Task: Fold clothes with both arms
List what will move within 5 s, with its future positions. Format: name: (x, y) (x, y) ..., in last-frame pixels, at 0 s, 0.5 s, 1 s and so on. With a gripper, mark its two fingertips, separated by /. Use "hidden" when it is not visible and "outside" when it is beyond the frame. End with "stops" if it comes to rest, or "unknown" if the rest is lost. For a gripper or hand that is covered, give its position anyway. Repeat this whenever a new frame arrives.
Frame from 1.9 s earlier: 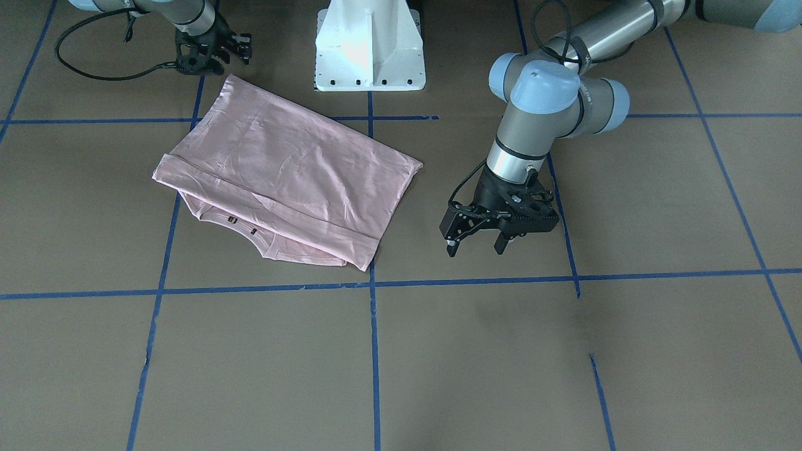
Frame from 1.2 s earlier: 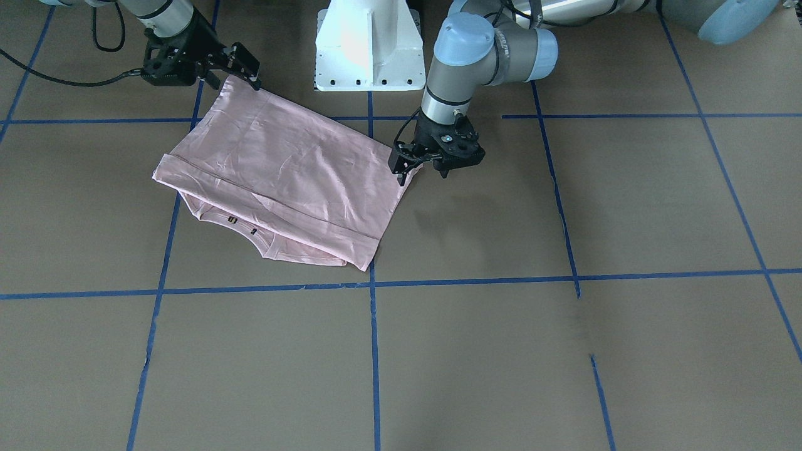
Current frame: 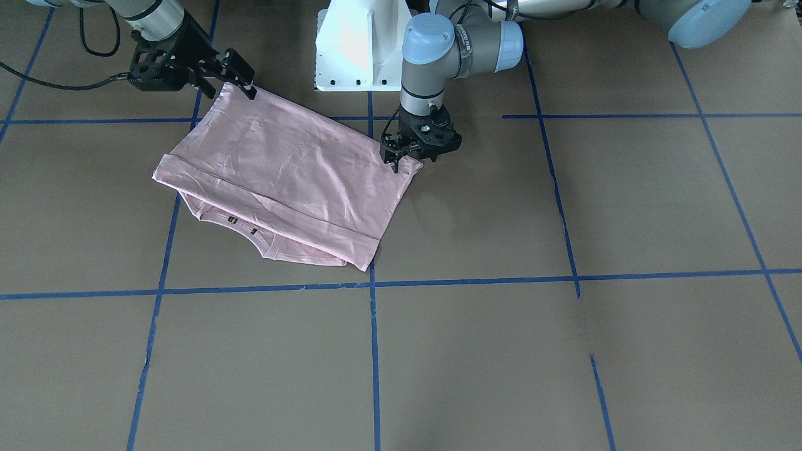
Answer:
pink shirt: (288, 178) (288, 178) (288, 178) (304, 187) (330, 206) (343, 228) (357, 251) (365, 263) stops
robot's left gripper: (431, 162)/(395, 171) (428, 163)/(399, 171) (413, 168)/(410, 169) (422, 182)/(422, 183) (454, 243)/(453, 243) (455, 320)/(454, 320) (435, 359)/(434, 359) (443, 366)/(423, 369) (462, 307)/(418, 311) (452, 200)/(413, 208) (447, 149)/(414, 161)
robot's right gripper: (253, 96)/(216, 96) (253, 97)/(215, 97) (252, 99)/(214, 98) (251, 103)/(214, 102) (247, 105)/(209, 104) (241, 108)/(204, 107) (241, 108)/(204, 107) (242, 110)/(204, 109) stops

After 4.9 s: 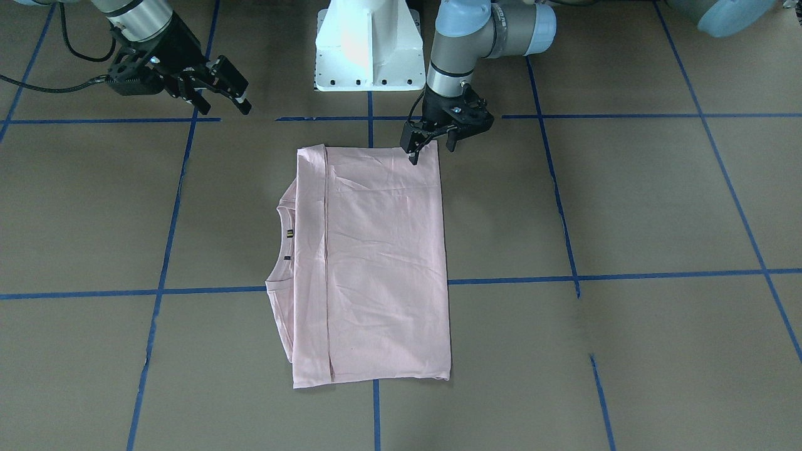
robot's left gripper: (448, 153)/(414, 164) (447, 141)/(415, 154) (447, 141)/(415, 155) (442, 143)/(415, 155) (429, 149)/(423, 151) (423, 144)/(422, 145) stops
robot's right gripper: (248, 112)/(210, 112) (245, 113)/(208, 113) (245, 113)/(207, 114) (243, 114)/(206, 114) (242, 115)/(204, 115) (245, 118)/(207, 118) (273, 131)/(234, 125) (321, 149)/(286, 136) (333, 164)/(300, 148) (335, 169)/(302, 154) (335, 170)/(303, 155)

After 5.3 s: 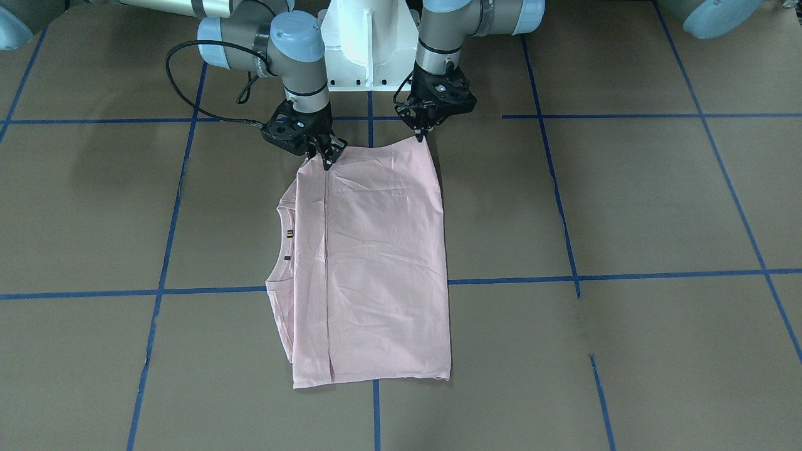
pink shirt: (365, 263) (365, 262) (365, 260) (368, 243) (372, 226) (375, 212) (374, 229) (374, 246) (371, 263) (365, 280) (360, 293)
robot's left gripper: (420, 141)/(420, 141) (421, 142)/(420, 142) (420, 139)/(419, 139) (422, 127)/(421, 127) (421, 93)/(420, 93) (423, 96)/(422, 96) (428, 126)/(427, 127) (431, 153)/(430, 153) (449, 243)/(445, 245) (483, 284)/(456, 294) (508, 285)/(467, 296)
robot's right gripper: (329, 168)/(314, 161) (324, 165)/(322, 164) (327, 161)/(325, 160) (328, 151)/(326, 150) (334, 122)/(331, 122) (329, 129)/(327, 128) (320, 150)/(317, 149) (318, 189)/(316, 188) (329, 287)/(327, 286) (321, 356)/(294, 341) (281, 380)/(234, 362)

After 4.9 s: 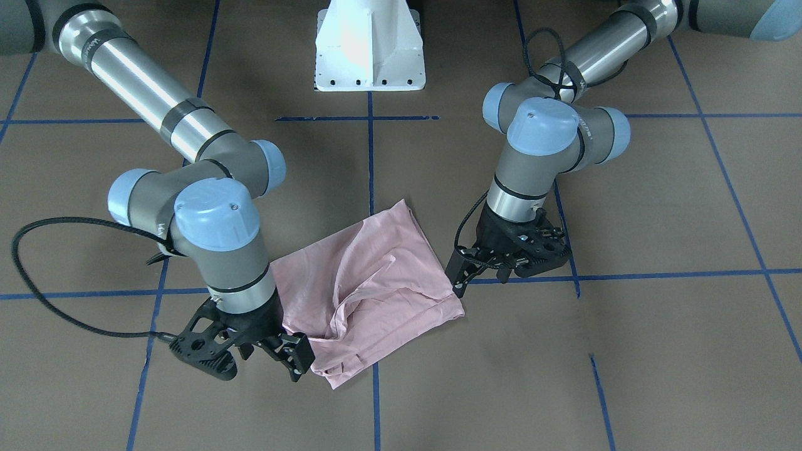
robot's left gripper: (499, 282)/(459, 294) (594, 287)/(548, 293) (733, 244)/(679, 240) outside/(795, 199) outside outside outside outside outside outside outside
robot's right gripper: (298, 376)/(252, 356) (149, 376)/(91, 370) outside outside outside outside outside outside stops

